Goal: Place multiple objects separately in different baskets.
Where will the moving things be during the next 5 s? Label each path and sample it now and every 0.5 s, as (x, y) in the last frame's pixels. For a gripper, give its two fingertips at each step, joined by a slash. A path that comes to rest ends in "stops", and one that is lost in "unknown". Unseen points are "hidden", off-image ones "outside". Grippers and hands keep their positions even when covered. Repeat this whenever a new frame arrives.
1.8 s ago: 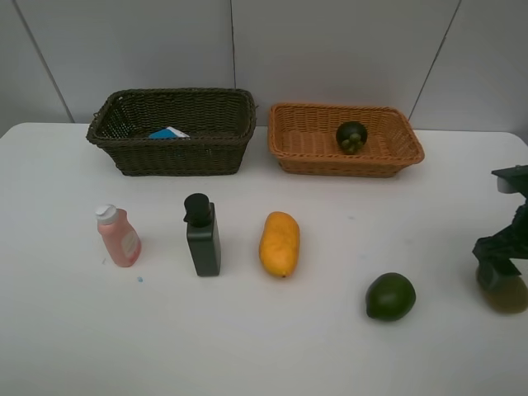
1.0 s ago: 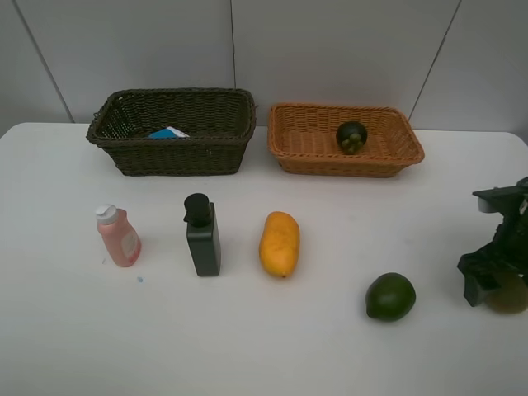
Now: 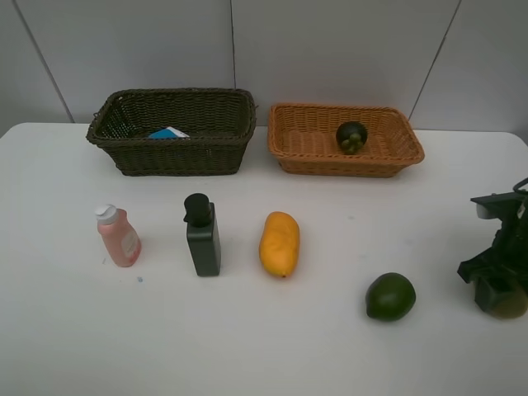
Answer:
brown kiwi: (503, 297) (505, 269) (508, 240) (471, 197) (421, 148) (381, 112) (380, 120) (380, 125) (386, 140) stops
right gripper: (484, 311)/(526, 295) (485, 282)/(526, 267) (486, 252)/(526, 239) (451, 208)/(489, 198) (405, 160)/(438, 153) (367, 124)/(396, 118) (364, 132)/(395, 126) (363, 128)/(399, 122) (366, 130)/(405, 121) (368, 127)/(408, 119) (377, 114)/(425, 107)

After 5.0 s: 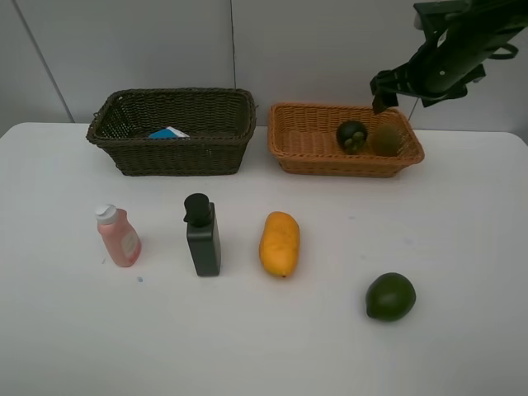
right gripper: (378, 113)/(427, 106) (388, 132)/(441, 116) (405, 184)/(450, 168) (412, 232)/(448, 225) (425, 272)/(453, 253) (420, 305)/(433, 269) (415, 315)/(411, 274) (404, 325)/(401, 280) (394, 335)/(393, 285) (393, 334)/(393, 287) (393, 331)/(393, 290)

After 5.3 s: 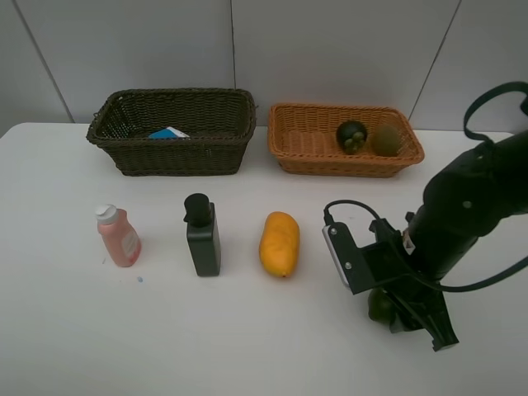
green lime: (392, 300) (387, 298) (374, 269) (338, 193) (342, 113) (357, 118) (363, 117) (369, 123) (374, 140) (356, 147) (348, 148)
right gripper: (393, 331)/(393, 290) (388, 327)/(388, 287) (374, 296)/(374, 257) (335, 220)/(342, 183) (333, 136)/(348, 107) (346, 142)/(363, 113) (347, 141)/(369, 113) (345, 129)/(370, 105) (346, 119)/(370, 99) stops

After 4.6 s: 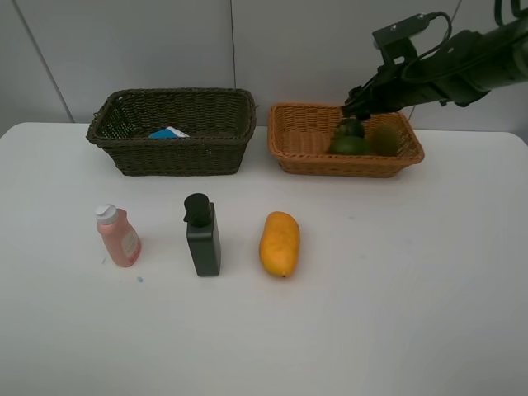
right gripper: (346, 118)/(370, 99) (346, 118)/(369, 98) (333, 110)/(365, 97) (318, 121)/(359, 111) (294, 152)/(344, 144) (270, 186)/(326, 179) (257, 218)/(313, 215) (248, 244)/(303, 239) (248, 253)/(301, 248) (253, 253)/(298, 248) (253, 253)/(298, 248)

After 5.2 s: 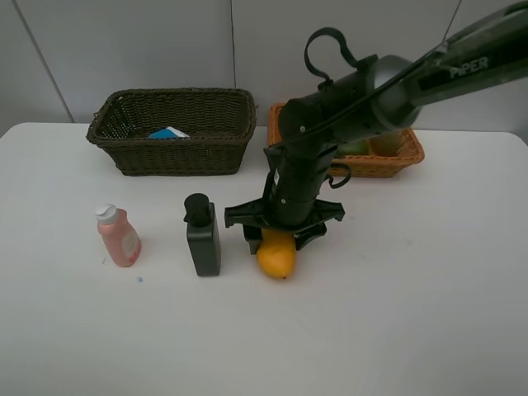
yellow mango: (277, 246) (276, 233) (278, 211) (288, 160) (306, 116) (315, 113) (311, 119) (310, 131) stops
right gripper: (253, 253)/(298, 248) (252, 240)/(297, 235) (253, 217)/(298, 212) (264, 163)/(307, 159) (286, 113)/(326, 114) (298, 107)/(334, 110) (294, 107)/(333, 110) (294, 107)/(339, 109) (297, 107)/(343, 109) (313, 78)/(363, 77) (355, 70)/(413, 55)

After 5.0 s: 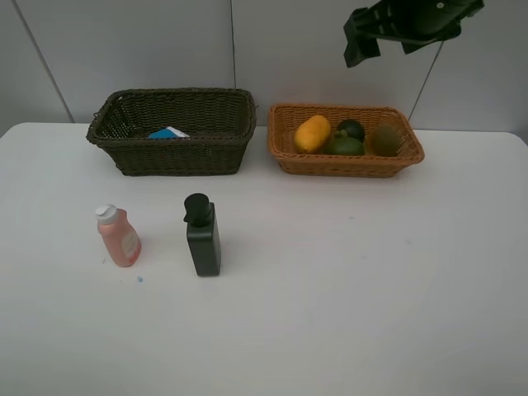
right gripper: (349, 66)/(407, 53) (428, 114)/(490, 94) (501, 199)/(526, 180) outside outside outside outside outside outside outside outside

